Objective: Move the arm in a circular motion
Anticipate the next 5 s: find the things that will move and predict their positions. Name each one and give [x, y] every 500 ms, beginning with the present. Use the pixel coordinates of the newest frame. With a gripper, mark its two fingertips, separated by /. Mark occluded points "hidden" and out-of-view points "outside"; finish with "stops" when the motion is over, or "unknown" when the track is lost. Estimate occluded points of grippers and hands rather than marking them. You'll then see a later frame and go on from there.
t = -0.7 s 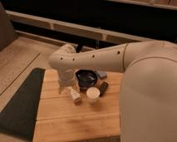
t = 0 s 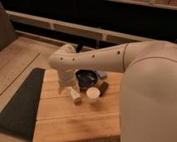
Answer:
robot's right gripper: [62, 94]/[79, 92] [62, 94]/[79, 92] [62, 94]/[79, 92] [65, 91]/[82, 89] [77, 75]/[93, 73] [78, 73]/[94, 72] [96, 63]/[111, 64] [87, 59]/[102, 57] [67, 70]/[81, 67] [65, 76]/[80, 72] [80, 74]/[96, 74]

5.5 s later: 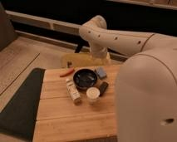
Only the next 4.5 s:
robot's right gripper: [94, 65]/[110, 65] [84, 62]/[99, 60] [66, 74]/[80, 69] [63, 81]/[78, 76] [77, 75]/[93, 73] [93, 65]/[109, 65] [81, 60]/[95, 57] [62, 68]/[76, 63] [56, 76]/[71, 70] [68, 72]/[82, 67]

